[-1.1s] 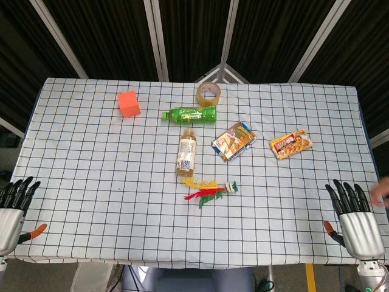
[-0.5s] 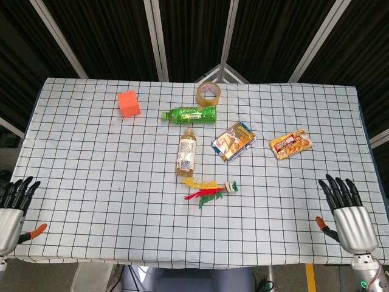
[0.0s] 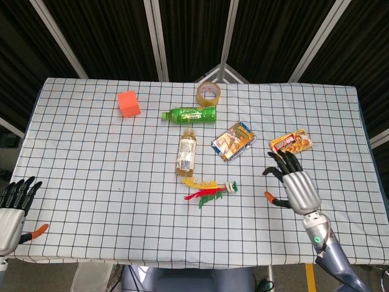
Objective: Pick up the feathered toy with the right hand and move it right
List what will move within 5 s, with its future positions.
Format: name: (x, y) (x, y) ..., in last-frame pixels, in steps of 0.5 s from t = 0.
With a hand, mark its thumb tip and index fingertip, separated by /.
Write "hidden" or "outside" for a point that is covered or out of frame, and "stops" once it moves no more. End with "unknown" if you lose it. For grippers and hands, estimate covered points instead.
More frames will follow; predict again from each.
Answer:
colorful feathered shuttlecock: (210, 190) (210, 190) (210, 190) (210, 190) (210, 189) (212, 185) (225, 174) (247, 169) (247, 172) (254, 172) (259, 172)
right robot hand: (266, 193)/(263, 174) (221, 202)/(218, 188) (203, 204)/(202, 194) (198, 200)/(197, 194) (197, 194)/(196, 192) (203, 188)/(201, 187) (224, 170)/(223, 167) (252, 164)/(251, 161) (260, 166)/(258, 163) (263, 168)/(263, 159) (274, 171)/(279, 138)

